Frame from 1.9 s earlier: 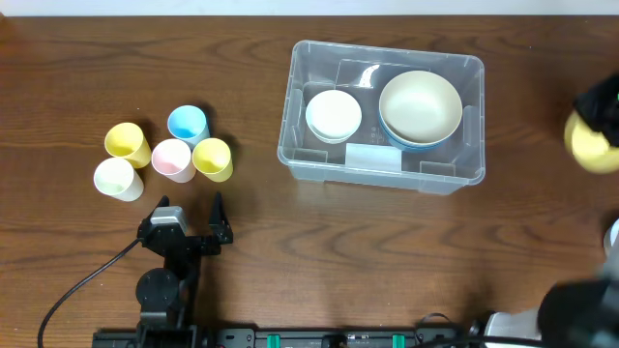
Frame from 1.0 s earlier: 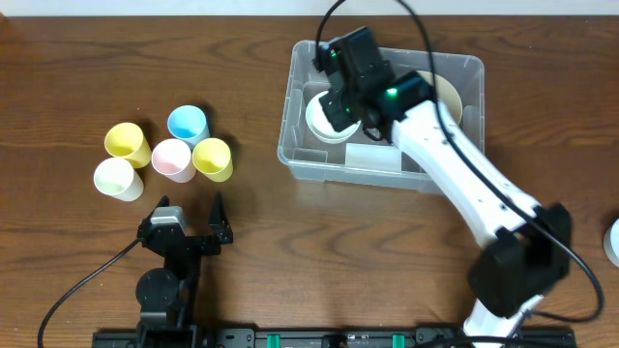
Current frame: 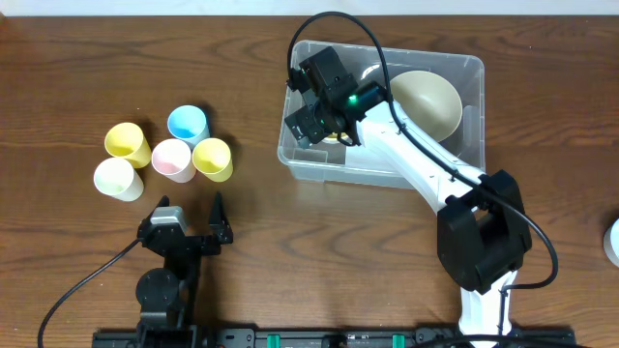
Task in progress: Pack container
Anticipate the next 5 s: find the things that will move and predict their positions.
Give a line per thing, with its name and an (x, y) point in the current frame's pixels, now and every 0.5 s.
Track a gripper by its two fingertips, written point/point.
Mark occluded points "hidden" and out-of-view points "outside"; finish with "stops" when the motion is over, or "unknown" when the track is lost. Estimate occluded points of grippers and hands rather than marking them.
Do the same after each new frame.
robot's right gripper: (293, 129)/(329, 105) (356, 93)/(408, 86) (573, 125)/(617, 170) (606, 183)/outside (608, 185)/outside outside (613, 209)/outside (605, 225)/(617, 248) (601, 222)/(601, 222) (551, 59)/(551, 59) (350, 55)/(350, 55)

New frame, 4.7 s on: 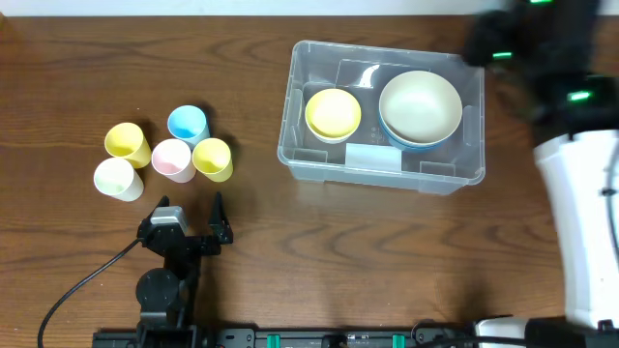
robot's left gripper: (168, 198)/(217, 195) (168, 198)/(217, 195) (168, 198)/(217, 195) (168, 198)/(217, 195) (168, 198)/(217, 195) (168, 198)/(217, 195) (168, 198)/(217, 195) (168, 198)/(217, 195) (168, 198)/(217, 195) (168, 198)/(217, 195) (167, 185)/(218, 186)
robot's right gripper: (453, 20)/(453, 20) (328, 81)/(328, 81) (303, 105)/(305, 105) (303, 103)/(306, 101) (303, 105)/(315, 100) (297, 113)/(341, 96) (467, 62)/(525, 86) (545, 141)/(585, 181) (527, 158)/(561, 198) (528, 153)/(562, 193) (528, 153)/(562, 193)

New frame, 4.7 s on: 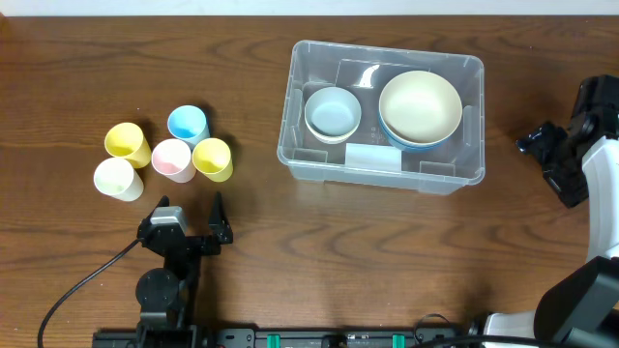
robot's left gripper: (168, 198)/(216, 194) (169, 181)/(220, 184) (198, 112)/(248, 124) (206, 135)/(251, 136) (208, 155)/(251, 152) (207, 151)/(250, 149) (201, 151)/(245, 150) (201, 147)/(246, 148) (209, 155)/(252, 157) (216, 159)/(251, 160) (227, 160)/(239, 160)

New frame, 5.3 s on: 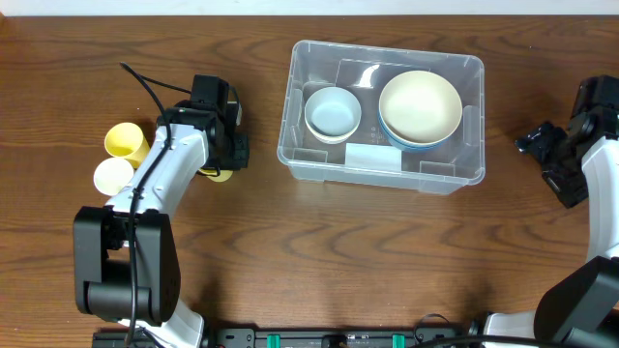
yellow cup: (213, 159) (211, 146) hidden hidden hidden hidden hidden hidden hidden (317, 154) (317, 154)
robot's left gripper: (231, 160)/(236, 160) (231, 160)/(232, 160) (222, 112)/(223, 112) (295, 92)/(296, 93) (327, 109)/(328, 110) (327, 122)/(327, 122) (317, 131)/(317, 132) (315, 137)/(316, 137) (310, 138)/(318, 142) (310, 128)/(325, 136) (221, 89)/(272, 96)

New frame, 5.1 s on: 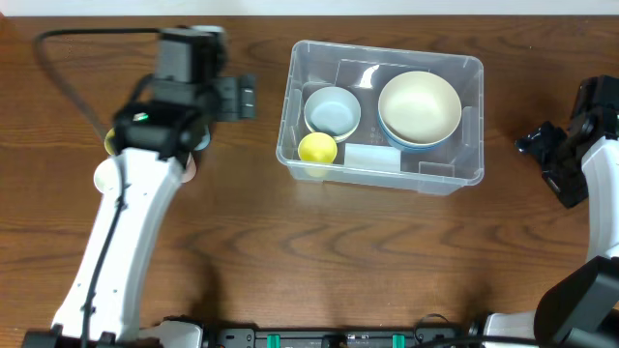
blue cup: (190, 127) (190, 127) (190, 127) (192, 128) (195, 130) hidden hidden hidden hidden hidden (317, 148)
robot's left gripper: (191, 87)/(245, 88) (167, 114)/(216, 107) (178, 121)/(224, 117) (189, 133)/(232, 129) (208, 127)/(215, 126) (208, 110)/(209, 109) (247, 75)/(248, 75) (317, 120)/(318, 121) (319, 133)/(320, 134) (322, 137)/(323, 138) (315, 135)/(331, 146)

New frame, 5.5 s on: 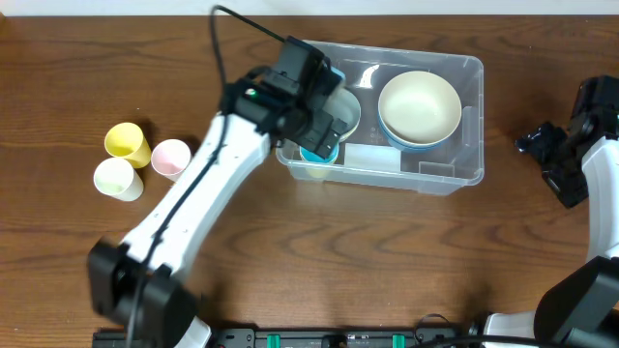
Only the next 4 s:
robot's left gripper: (291, 110)/(333, 135) (155, 104)/(211, 96) (161, 142)/(208, 126) (179, 156)/(222, 142) (186, 164)/(227, 150) (206, 157)/(207, 157) (201, 101)/(202, 101) (348, 100)/(349, 101) (374, 117)/(375, 118)

